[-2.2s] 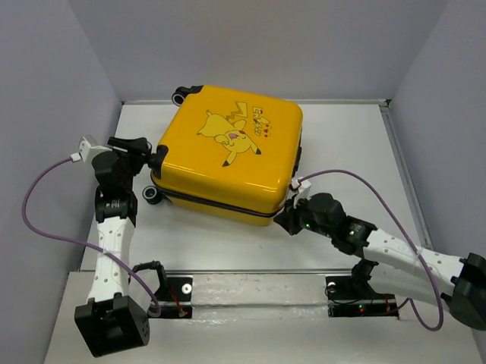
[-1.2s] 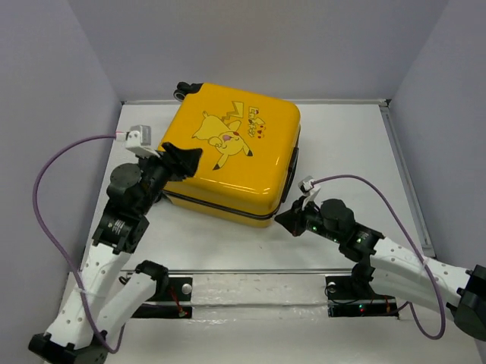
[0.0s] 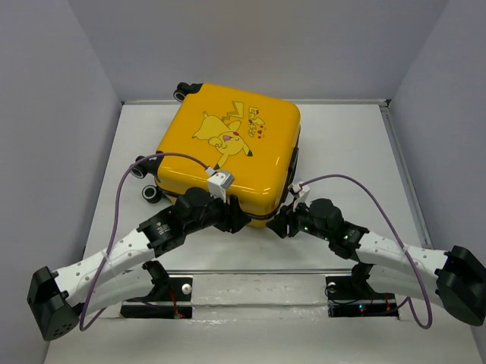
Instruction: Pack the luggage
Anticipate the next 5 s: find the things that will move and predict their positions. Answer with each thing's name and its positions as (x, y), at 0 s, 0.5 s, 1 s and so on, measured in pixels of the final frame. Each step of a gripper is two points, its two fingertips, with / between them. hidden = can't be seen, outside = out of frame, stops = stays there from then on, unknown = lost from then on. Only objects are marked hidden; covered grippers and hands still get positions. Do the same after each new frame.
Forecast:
yellow Pikachu suitcase: (227, 154) (227, 154) (227, 154) (228, 153) (227, 153) (227, 153) (226, 151) (220, 147) stops
robot's left gripper: (240, 213)/(250, 218) (244, 211)/(255, 216) (249, 210)/(259, 215) (251, 210)/(261, 215) (251, 210)/(261, 214) (252, 209)/(262, 214) (265, 207)/(273, 211) (277, 190)/(289, 195) (144, 140)/(165, 127) (131, 159)/(145, 141) (133, 153)/(145, 134)
robot's right gripper: (265, 223)/(272, 217) (267, 220)/(269, 219) (269, 222)/(269, 222) (264, 222)/(272, 216) (267, 217)/(275, 212) (268, 214)/(269, 214) (263, 222)/(263, 222) (247, 219)/(247, 219) stops

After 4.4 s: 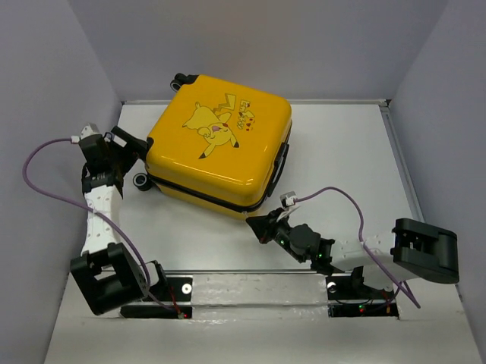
yellow Pikachu suitcase: (217, 145) (218, 145) (218, 146) (218, 147) (221, 149) (242, 153) (273, 147) (281, 147) (283, 148) stops
robot's left gripper: (130, 161)/(145, 142) (132, 155)/(145, 136) (135, 146)/(143, 130) (136, 146)/(142, 131) (138, 158)/(146, 144) (164, 176)/(175, 165) (216, 189)/(230, 181) (228, 179)/(245, 176) (231, 180)/(248, 179) (211, 148)/(236, 146) (179, 141)/(198, 132)
robot's right gripper: (245, 220)/(245, 220) (244, 221)/(244, 221) (244, 222)/(244, 222) (240, 221)/(240, 221) (205, 217)/(205, 217) (214, 223)/(214, 223) (247, 217)/(247, 217) (252, 221)/(252, 221) (242, 222)/(242, 222) (253, 244)/(263, 231) (269, 240)/(281, 231)

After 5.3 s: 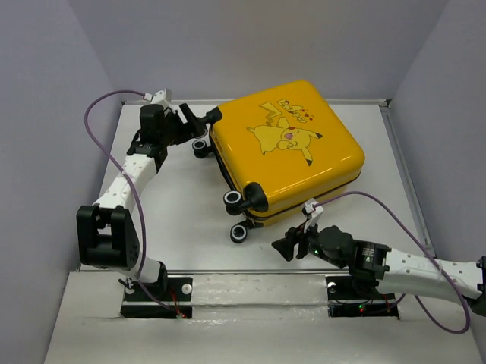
yellow Pikachu suitcase: (283, 150) (283, 150) (283, 150) (283, 150) (281, 151) (279, 153) (260, 145) (250, 141) stops
robot's left gripper: (187, 131)/(205, 125) (190, 127)/(207, 125) (193, 126)/(211, 127) (195, 124)/(211, 127) (192, 127)/(209, 129) (188, 142)/(207, 143) (191, 169)/(195, 169) (183, 169)/(204, 169) (245, 181)/(265, 192) (293, 201)/(314, 212) (297, 198)/(318, 208)
robot's right gripper: (271, 242)/(284, 233) (273, 241)/(285, 232) (273, 241)/(286, 232) (273, 239)/(286, 230) (296, 211)/(296, 211) (328, 189)/(328, 189) (309, 158)/(310, 158) (310, 185)/(315, 185) (305, 198)/(308, 197) (297, 198)/(303, 197) (296, 196)/(301, 194)

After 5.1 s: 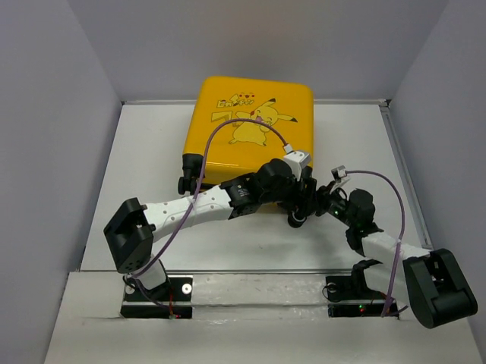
yellow Pikachu suitcase: (250, 141) (251, 141) (251, 141) (257, 140) (259, 141) (258, 141) (258, 141) (260, 141) (266, 137) (270, 144) (270, 144)
robot's left gripper: (297, 197)/(318, 207) (300, 196)/(312, 201) (301, 194)/(314, 198) (310, 173)/(323, 175) (330, 138)/(353, 145) (193, 181)/(219, 180) (198, 193)/(224, 193) (208, 191)/(223, 191) (217, 184)/(231, 182) (227, 197)/(241, 195) (228, 198)/(241, 197)
robot's right gripper: (297, 195)/(302, 193) (297, 195)/(297, 195) (297, 195)/(297, 195) (272, 199)/(272, 199) (248, 202)/(248, 202) (254, 201)/(254, 201) (254, 201)/(254, 201) (241, 201)/(241, 201) (187, 211)/(187, 211) (244, 229)/(248, 228) (257, 208)/(271, 204)

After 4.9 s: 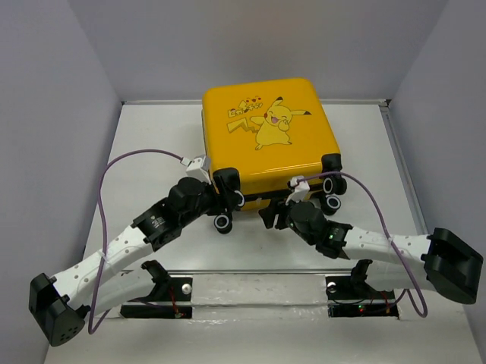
yellow Pikachu suitcase: (270, 144) (270, 144) (270, 143) (272, 143) (271, 142) (275, 144) (276, 145) (277, 145) (279, 142) (283, 139) (284, 138)
robot's left gripper: (228, 198)/(241, 197) (228, 197)/(241, 196) (226, 195)/(240, 195) (227, 195)/(241, 196) (217, 189)/(233, 190) (237, 198)/(250, 198) (243, 198)/(258, 199) (246, 198)/(261, 199) (252, 195)/(267, 196) (257, 195)/(272, 196) (284, 197)/(284, 197)
robot's right gripper: (260, 210)/(274, 206) (250, 200)/(260, 197) (261, 197)/(261, 197) (280, 201)/(280, 201) (219, 205)/(219, 205) (220, 232)/(234, 218) (245, 222)/(261, 213) (240, 212)/(253, 207) (239, 206)/(249, 203) (248, 199)/(255, 198) (255, 197)/(263, 197)

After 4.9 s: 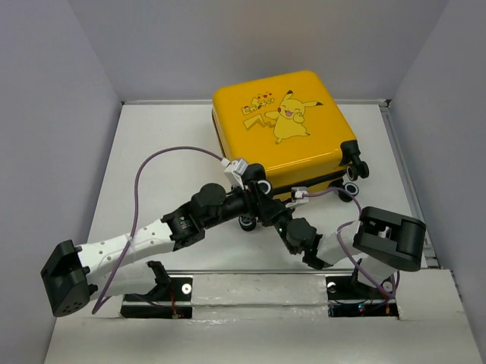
robot's left gripper: (273, 202)/(283, 204) (283, 197)/(283, 197) (239, 195)/(257, 199) (248, 201)/(265, 205) (253, 200)/(255, 200) (257, 200)/(259, 200) (267, 186)/(268, 186) (243, 183)/(247, 183) (223, 203)/(231, 203) (237, 200)/(245, 200) (243, 200)/(252, 201)
robot's right gripper: (254, 197)/(261, 197) (256, 200)/(265, 200) (254, 200)/(264, 199) (247, 197)/(257, 196) (255, 194)/(258, 194) (253, 196)/(253, 196) (241, 214)/(241, 214) (237, 222)/(249, 216) (233, 195)/(260, 188) (243, 186)/(261, 180) (243, 185)/(261, 178)

